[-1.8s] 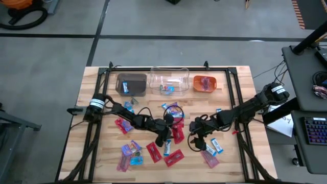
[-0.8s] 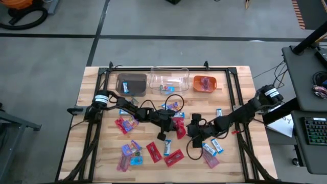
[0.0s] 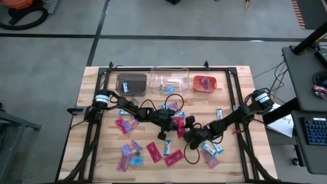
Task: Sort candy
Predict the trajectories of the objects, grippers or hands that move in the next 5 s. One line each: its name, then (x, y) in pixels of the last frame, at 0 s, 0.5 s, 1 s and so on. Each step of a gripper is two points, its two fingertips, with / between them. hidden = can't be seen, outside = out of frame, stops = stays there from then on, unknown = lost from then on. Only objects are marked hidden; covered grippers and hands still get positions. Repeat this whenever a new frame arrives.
red candy packet: (180, 129) (180, 127) (179, 127) (188, 108) hidden hidden hidden (205, 85) stops
robot's left gripper: (175, 130)/(175, 130) (175, 130)/(175, 130) (174, 129)/(174, 129) (169, 118)/(169, 118) (159, 113)/(159, 113) (157, 113)/(157, 113) (157, 113)/(157, 113) (157, 116)/(157, 116) (156, 120)/(156, 120) (160, 128)/(160, 128) (161, 130)/(161, 130)
robot's right gripper: (182, 134)/(181, 128) (181, 132)/(181, 130) (182, 131)/(182, 131) (185, 108)/(185, 108) (206, 85)/(206, 85) (206, 82)/(206, 82) (204, 85)/(205, 85) (198, 86)/(204, 84) (196, 116)/(197, 110) (199, 138)/(199, 131) (185, 128)/(186, 121)

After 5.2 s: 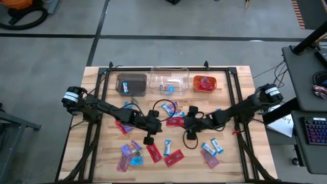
blue and white candy bar: (177, 115) (177, 115) (176, 115) (174, 114) (172, 116) (168, 121) (165, 122) (163, 122) hidden hidden hidden
robot's left gripper: (162, 132)/(162, 132) (157, 130)/(157, 130) (154, 127)/(154, 127) (154, 127)/(154, 127) (156, 125)/(155, 125) (161, 117)/(161, 124) (168, 120)/(167, 126) (166, 121)/(166, 122) (141, 97)/(141, 97) (128, 86)/(128, 86) (129, 82)/(131, 84)
robot's right gripper: (181, 125)/(181, 118) (179, 118)/(179, 113) (179, 117)/(180, 112) (179, 116)/(179, 115) (177, 117)/(177, 116) (173, 122)/(173, 122) (169, 124)/(169, 124) (169, 126)/(168, 121) (170, 120)/(171, 114) stops

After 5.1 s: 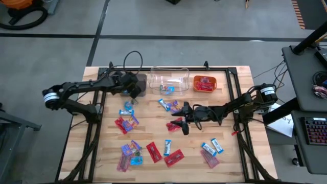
purple candy packet: (130, 123) (130, 123) (130, 123) hidden hidden hidden hidden (145, 105) (158, 88) (162, 80) (165, 82)
robot's left gripper: (130, 82)/(132, 84) (135, 87)/(138, 90) (136, 116)/(137, 120) (133, 123)/(136, 126) (133, 122)/(136, 126) (134, 124)/(135, 124) (137, 123)/(137, 123) (153, 105)/(153, 105) (162, 84)/(162, 84) (165, 77)/(165, 77) (165, 78)/(166, 80)
robot's right gripper: (171, 122)/(171, 115) (170, 123)/(172, 117) (172, 124)/(173, 117) (172, 124)/(173, 117) (172, 124)/(173, 117) (172, 124)/(173, 117) (172, 126)/(173, 119) (176, 127)/(176, 121) (177, 129)/(177, 122) stops

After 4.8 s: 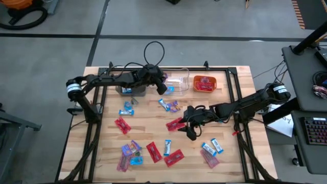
red candy packet: (174, 158) (174, 158) (174, 158) (174, 158) (174, 158) (174, 158) (174, 158) (173, 158) (174, 158) (170, 149) (168, 137)
purple candy packet: (163, 79) (169, 85) stops
robot's left gripper: (165, 78)/(165, 78) (164, 78)/(166, 82) (165, 91)/(167, 97) (160, 116)/(161, 123) (155, 129)/(155, 136) (154, 130)/(154, 137) (154, 130)/(154, 137) (153, 131)/(153, 137) (154, 133)/(153, 139) (154, 135)/(154, 141) (156, 133)/(156, 141)
robot's right gripper: (178, 130)/(179, 123) (178, 130)/(179, 123) (183, 138)/(183, 131) (185, 146)/(184, 138) (181, 157)/(180, 149) (177, 162)/(176, 154) (177, 160)/(177, 152) (177, 158)/(176, 152) (177, 155)/(177, 154) (174, 146)/(174, 145) (172, 134)/(172, 134)

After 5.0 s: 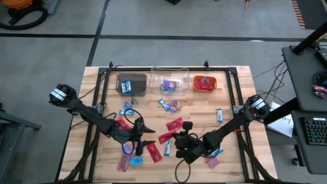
red candy packet: (168, 137) (167, 135) (166, 138) (165, 142) (163, 146) (167, 137) (179, 116) (201, 92) (210, 83) stops
robot's left gripper: (156, 133)/(156, 141) (163, 134)/(164, 142) (164, 137)/(164, 137) (163, 143)/(163, 143) (164, 147)/(164, 147) (164, 146)/(163, 147) (157, 130)/(157, 136) (150, 109)/(150, 116) (145, 99)/(147, 106) stops
robot's right gripper: (172, 134)/(172, 134) (172, 131)/(172, 131) (171, 132)/(171, 132) (171, 146)/(172, 137) (166, 150)/(166, 138) (166, 144)/(166, 144) (175, 123)/(175, 123) (202, 86)/(202, 86) (202, 84)/(202, 84) (199, 84)/(201, 83) (204, 81)/(206, 79)

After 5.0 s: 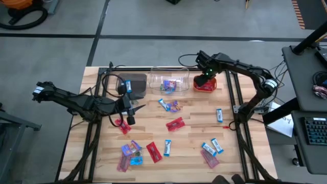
red candy packet: (209, 82) (207, 85) (205, 86) stops
robot's left gripper: (144, 98)/(145, 104) (143, 98)/(145, 104) (143, 98)/(145, 104) (143, 101)/(145, 106) (133, 119)/(134, 124) (125, 114)/(126, 119) (129, 112)/(129, 116) (129, 108)/(130, 113) (130, 109)/(130, 114) (129, 113)/(129, 113) (137, 111)/(137, 111)
robot's right gripper: (204, 81)/(206, 79) (204, 81)/(204, 81) (204, 82)/(204, 82) (205, 81)/(205, 81) (197, 99)/(197, 99) (194, 109)/(194, 109) (193, 112)/(193, 111) stops

